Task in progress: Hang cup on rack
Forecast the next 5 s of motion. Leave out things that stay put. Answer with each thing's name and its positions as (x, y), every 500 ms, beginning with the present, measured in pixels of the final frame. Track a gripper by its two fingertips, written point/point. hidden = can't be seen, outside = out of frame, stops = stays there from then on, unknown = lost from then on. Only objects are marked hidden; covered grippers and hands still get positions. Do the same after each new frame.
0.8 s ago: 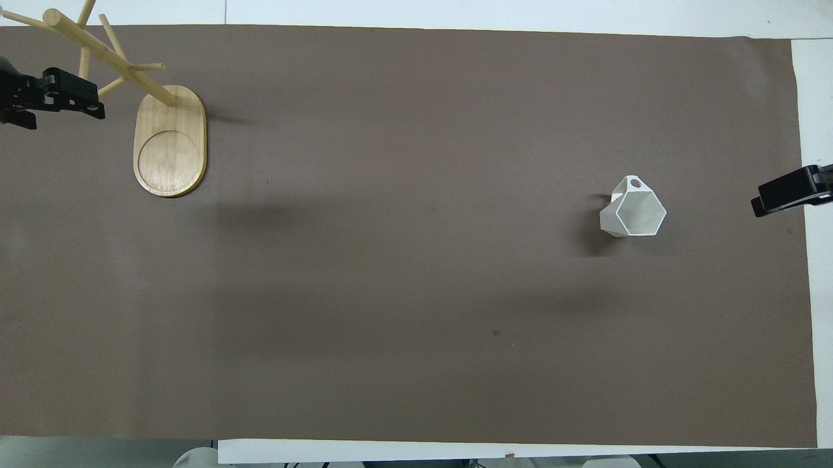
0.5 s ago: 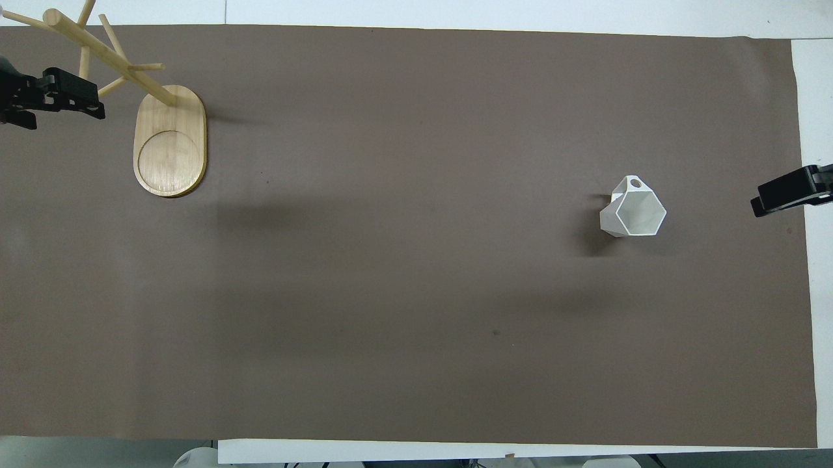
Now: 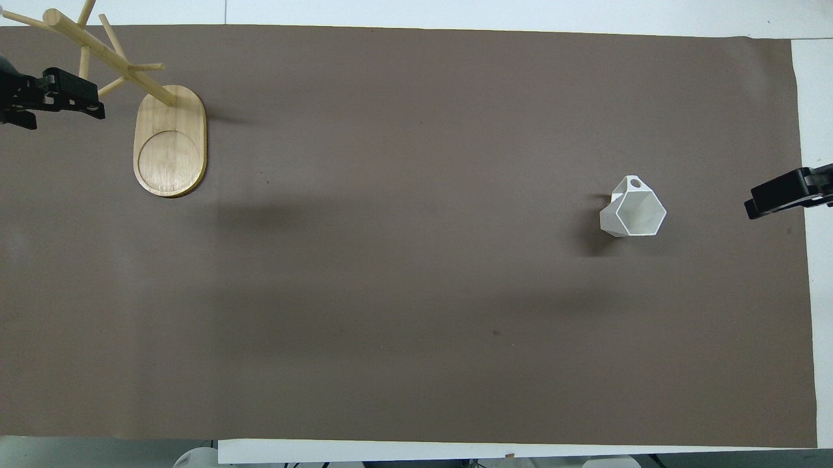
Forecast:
white hexagonal cup: (634, 209) (634, 209) (634, 209) (634, 209) (634, 209) (634, 209) (634, 209) (634, 209) (633, 211) (623, 214) (561, 182)
robot's right gripper: (828, 197)/(754, 208) (822, 180)/(769, 219) (789, 157)/(783, 203) (712, 159)/(719, 205) (676, 189)/(683, 236) (644, 197)/(650, 243) (633, 196)/(640, 242) (625, 193)/(631, 239) (615, 199)/(621, 245) (597, 205)/(604, 242) (545, 176)/(553, 215)

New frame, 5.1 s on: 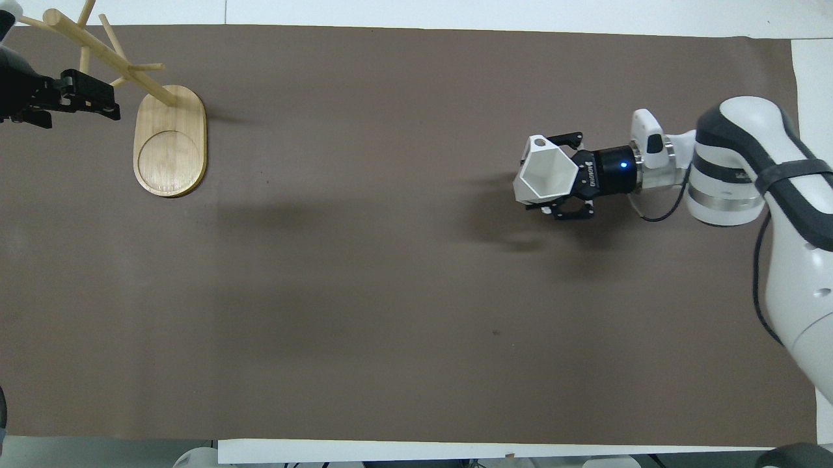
white hexagonal cup: (545, 173) (429, 156) (374, 153) (366, 155) (364, 153) (347, 134) (264, 73) (240, 93) (197, 70) (183, 82) (164, 89)
robot's left gripper: (110, 111)/(46, 119) (262, 118)/(198, 129) (354, 126)/(294, 138) (359, 165)/(322, 171) (343, 166)/(338, 167) (336, 139)/(332, 140) (231, 78)/(229, 79) (214, 110)/(213, 111) (176, 88)/(174, 90) (162, 106)/(161, 107) (146, 103)/(141, 112)
robot's right gripper: (518, 165)/(524, 204) (412, 145)/(408, 184) (362, 149)/(353, 189) (360, 146)/(351, 187) (359, 147)/(349, 188) (369, 135)/(356, 186) (443, 108)/(433, 163) (563, 116)/(560, 171) (645, 103)/(641, 157) (707, 104)/(687, 158) (793, 160)/(741, 191)

